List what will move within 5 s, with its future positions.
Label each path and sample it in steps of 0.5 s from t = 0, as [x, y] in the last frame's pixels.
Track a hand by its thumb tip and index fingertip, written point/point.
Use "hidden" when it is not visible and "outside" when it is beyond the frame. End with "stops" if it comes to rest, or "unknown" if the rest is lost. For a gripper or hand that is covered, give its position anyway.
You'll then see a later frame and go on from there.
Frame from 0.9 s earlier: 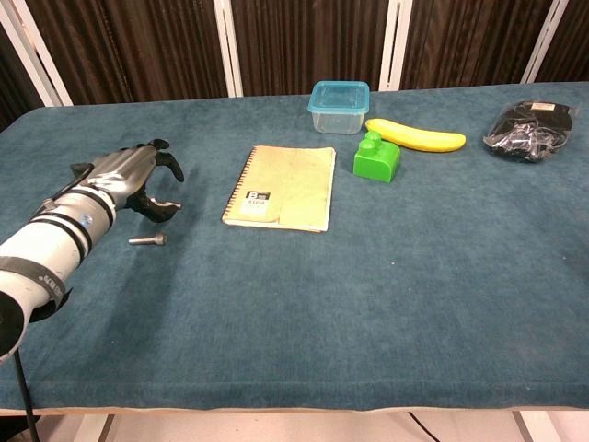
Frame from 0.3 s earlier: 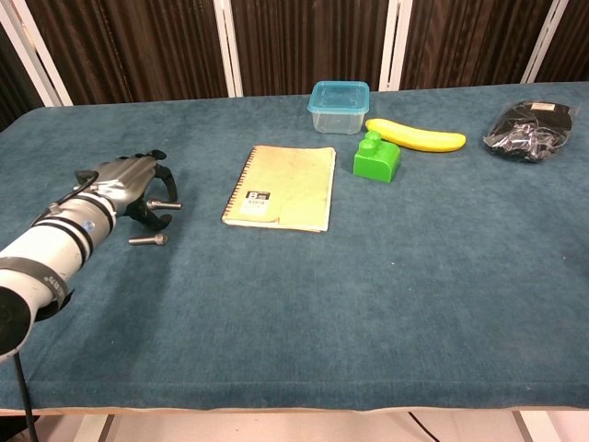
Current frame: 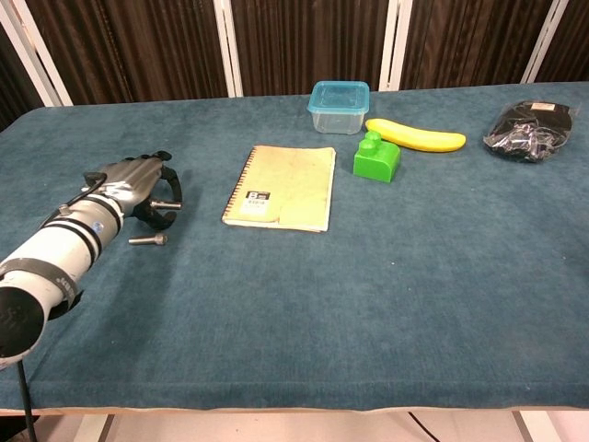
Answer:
silver bolt: [164, 204] [164, 207] [164, 198] [159, 193] stops
five-fingered robot hand: [173, 215]/[179, 201] [175, 213]/[178, 203] [171, 200]/[172, 191] [161, 193]/[161, 181] [161, 191]/[164, 175] [155, 195]/[163, 170] [140, 223]/[151, 191] [136, 247]/[146, 219] [129, 252]/[135, 235] [130, 249]/[133, 238] [133, 242]/[136, 232]

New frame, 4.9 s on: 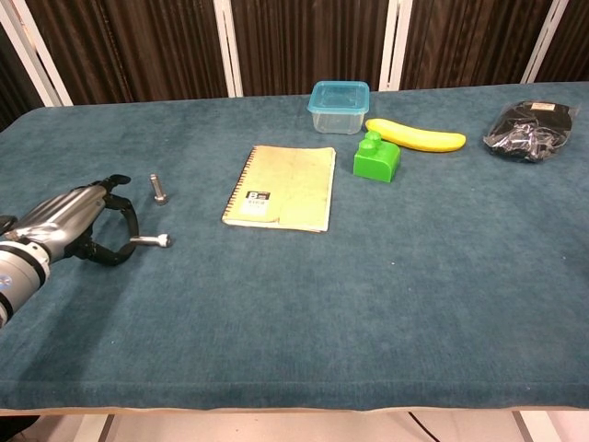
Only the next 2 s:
silver bolt: [152, 240] [158, 232] [164, 227] stops
five-fingered robot hand: [132, 245]/[134, 235] [140, 231]/[144, 220] [149, 220]/[154, 210] [148, 216]/[158, 182] [136, 212]/[151, 145]

